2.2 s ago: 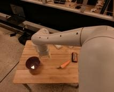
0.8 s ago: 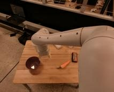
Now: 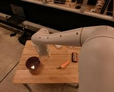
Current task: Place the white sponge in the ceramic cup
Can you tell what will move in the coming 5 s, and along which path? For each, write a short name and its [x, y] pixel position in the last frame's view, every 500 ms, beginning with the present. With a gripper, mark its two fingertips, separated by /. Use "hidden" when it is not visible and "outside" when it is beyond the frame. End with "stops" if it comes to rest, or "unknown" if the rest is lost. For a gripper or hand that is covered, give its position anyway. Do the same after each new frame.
robot's right gripper: [40, 60]/[51, 59] [40, 60]/[51, 59] [40, 60]/[51, 59] [40, 60]/[51, 59] [40, 60]/[51, 58] [44, 54]/[53, 50] [48, 49]/[56, 45] [52, 48]/[59, 44] [54, 48]/[61, 44] [53, 48]/[60, 45] [54, 48]/[60, 44]

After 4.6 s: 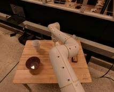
white sponge: [58, 45] [58, 45] [58, 45] [58, 45] [58, 45] [57, 45] [57, 44] [56, 43] [54, 40] stops
robot's right gripper: [53, 48]/[60, 44] [54, 48]/[61, 44] [55, 48]/[61, 45] [55, 49]/[61, 45] [56, 49]/[60, 47] [57, 47]/[58, 47] [57, 46]/[57, 46] [56, 45]/[56, 45] [54, 43]/[54, 42] stops

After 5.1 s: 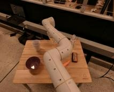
white sponge: [54, 40] [54, 40] [54, 40] [54, 40] [55, 42] stops

